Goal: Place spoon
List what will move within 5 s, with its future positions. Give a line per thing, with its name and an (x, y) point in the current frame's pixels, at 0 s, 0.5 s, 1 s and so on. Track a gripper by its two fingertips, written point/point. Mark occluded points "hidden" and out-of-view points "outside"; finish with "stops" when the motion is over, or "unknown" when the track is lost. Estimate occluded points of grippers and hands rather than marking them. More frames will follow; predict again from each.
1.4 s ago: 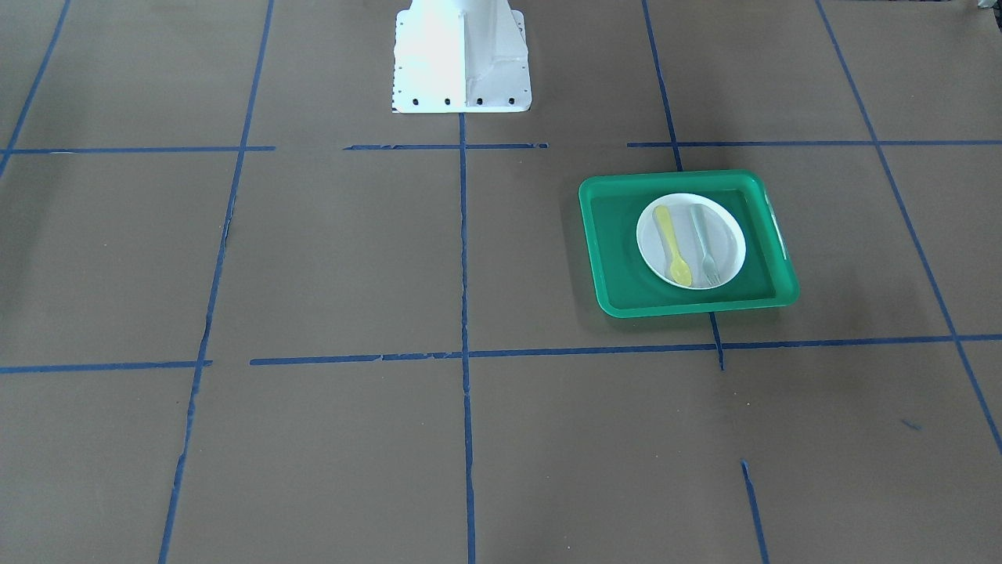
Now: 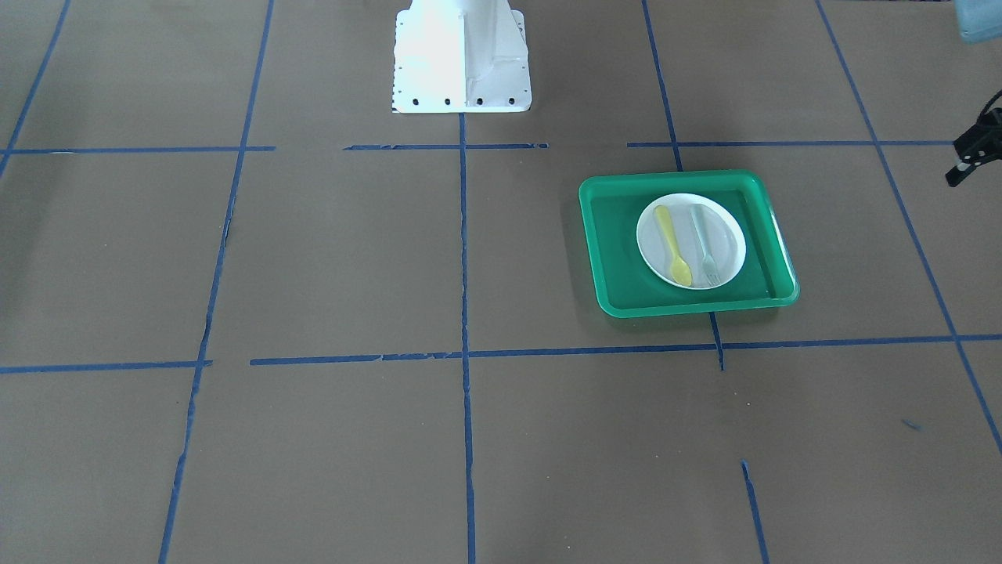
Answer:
yellow spoon: (675, 251) (675, 251) (675, 251) (675, 251) (675, 251) (677, 249) (679, 248) (658, 249) (635, 250) (615, 251) (615, 251)
robot's left gripper: outside/(953, 183) (841, 225)/(784, 220) (741, 244)/(691, 243) (705, 253)/(665, 252) (689, 249)/(658, 248) (682, 249)/(663, 249) (679, 247)/(671, 247) (663, 246)/(655, 247) (625, 246)/(617, 247) (627, 241)/(601, 243) (688, 230)/(636, 232)

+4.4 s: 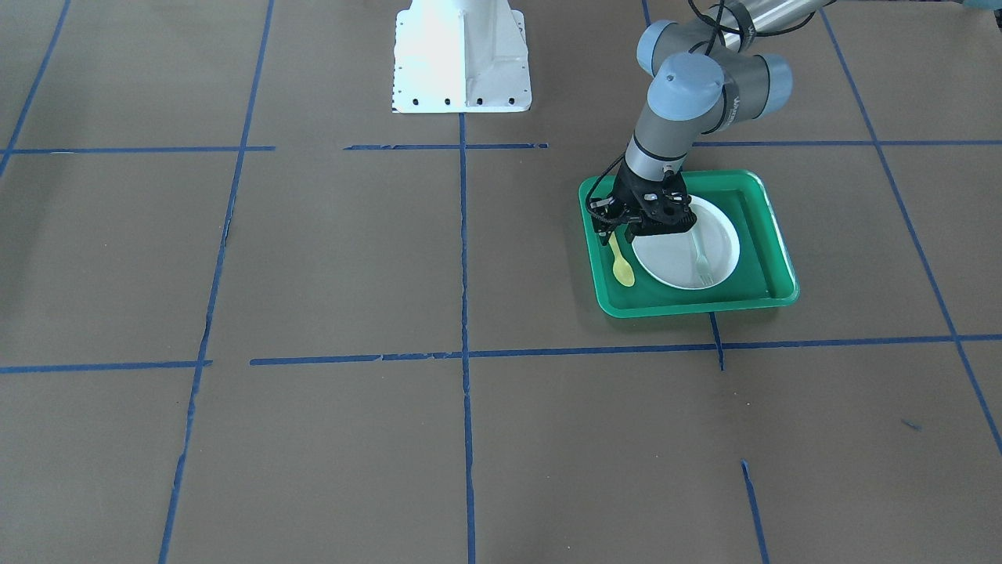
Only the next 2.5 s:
robot's left gripper: (626, 242)/(604, 244) (668, 230)/(618, 232) (876, 233)/(813, 228) outside outside outside

